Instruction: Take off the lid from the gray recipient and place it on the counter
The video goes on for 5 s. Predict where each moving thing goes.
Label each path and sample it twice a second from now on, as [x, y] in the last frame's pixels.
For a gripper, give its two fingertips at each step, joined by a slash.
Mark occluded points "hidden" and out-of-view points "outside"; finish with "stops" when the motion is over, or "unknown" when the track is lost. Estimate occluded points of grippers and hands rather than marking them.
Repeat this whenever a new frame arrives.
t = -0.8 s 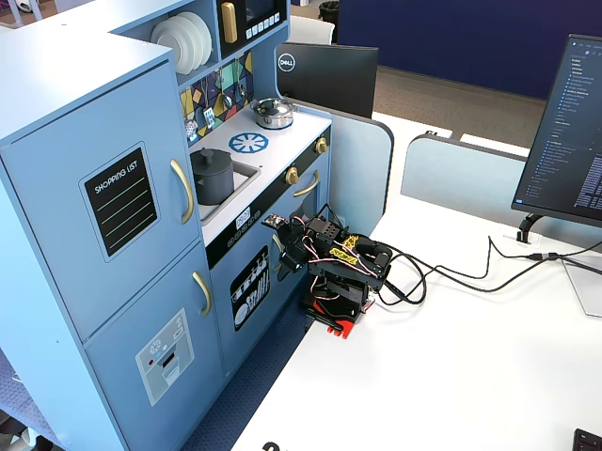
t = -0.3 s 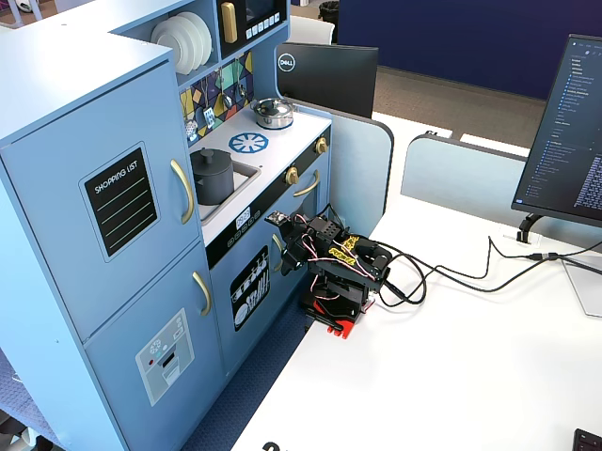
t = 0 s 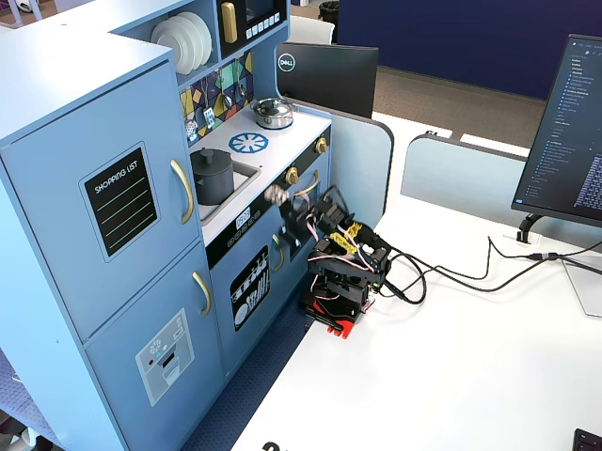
gray pot lid: [210, 161] [210, 161] [210, 161] [210, 161] [210, 161] [209, 155] [209, 149] [242, 139] [263, 148] [263, 155] [263, 155]
black robot gripper: [278, 247]/[281, 243] [226, 166]/[238, 156] [216, 167]/[231, 154] [204, 167]/[220, 152] [198, 165]/[210, 151] [198, 157]/[208, 146] [200, 147]/[207, 140] [235, 135]/[242, 131] [256, 144]/[264, 140] [254, 150]/[267, 146] [249, 147]/[273, 143]

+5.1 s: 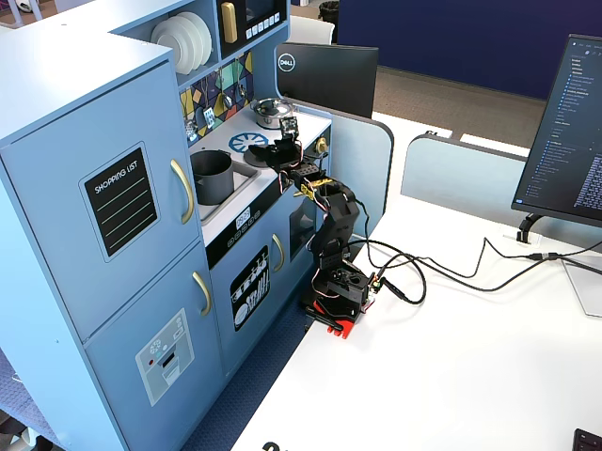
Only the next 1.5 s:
black robot gripper: [248, 147]/[274, 142] [261, 197]/[277, 193] [273, 247]/[281, 244] [280, 277]/[283, 274]

